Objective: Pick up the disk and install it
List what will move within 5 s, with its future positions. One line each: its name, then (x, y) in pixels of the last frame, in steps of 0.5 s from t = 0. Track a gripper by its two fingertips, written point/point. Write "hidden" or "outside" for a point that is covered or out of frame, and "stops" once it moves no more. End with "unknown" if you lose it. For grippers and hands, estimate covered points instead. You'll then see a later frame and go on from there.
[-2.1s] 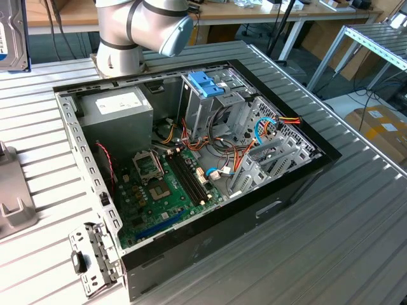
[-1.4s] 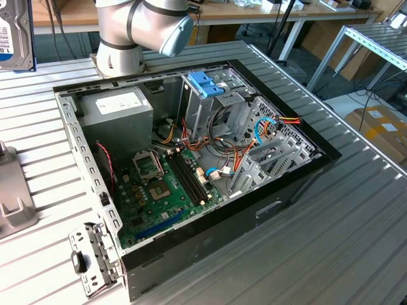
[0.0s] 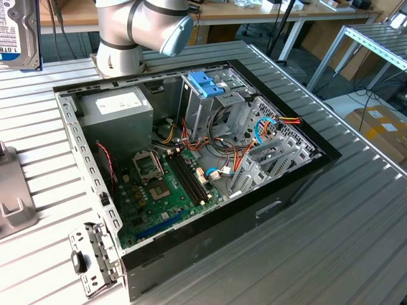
hard disk in blue caddy: (11, 30) (12, 30) (13, 30) (15, 29) (16, 29) (18, 29) (19, 28) (21, 28) (23, 28) (25, 28) (27, 28)

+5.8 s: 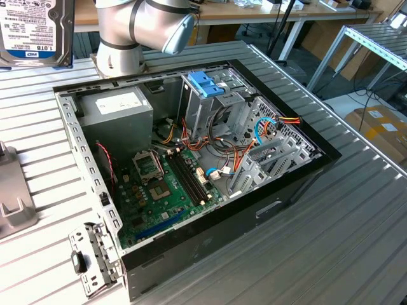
hard disk in blue caddy: (30, 27) (32, 27) (35, 27) (38, 27) (41, 26) (43, 26) (46, 26) (50, 25) (53, 25) (56, 25) (59, 25)

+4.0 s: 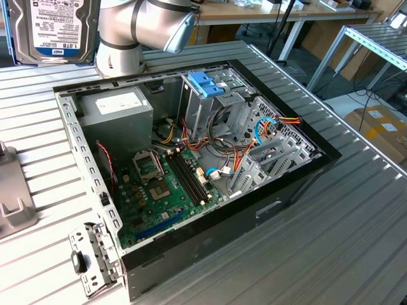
hard disk in blue caddy: (53, 25) (56, 25) (59, 25) (61, 25) (64, 24) (67, 24) (69, 24) (78, 24) (89, 23) (96, 23) (100, 22)

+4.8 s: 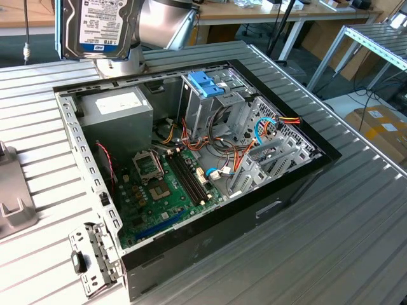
hard disk in blue caddy: (99, 22) (103, 22) (107, 22) (110, 22) (113, 22) (116, 22) (118, 22) (121, 23) (123, 23) (126, 23) (128, 23)

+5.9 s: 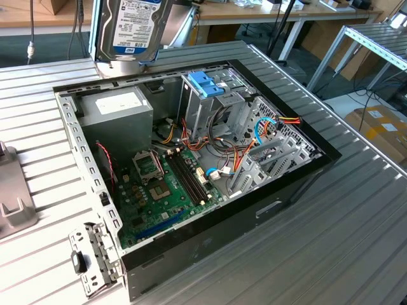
hard disk in blue caddy: (132, 24) (135, 24) (137, 24) (140, 24) (142, 24) (145, 24) (148, 25) (151, 25) (155, 25) (157, 26) (159, 26)
gripper: outside outside outside outside outside outside outside outside outside outside outside/(153, 1)

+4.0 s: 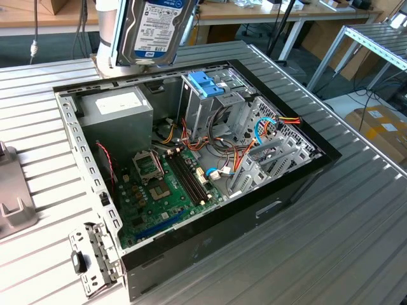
hard disk in blue caddy: (155, 25) (157, 26) (159, 26) (162, 27) (164, 27) (167, 27) (169, 28) (171, 28) (174, 29) (176, 29) (179, 30)
gripper: outside outside outside/(153, 1) outside/(156, 1) outside/(158, 2) outside/(160, 2) outside/(163, 3) outside/(165, 4) outside/(168, 4) outside/(171, 5) outside/(175, 7)

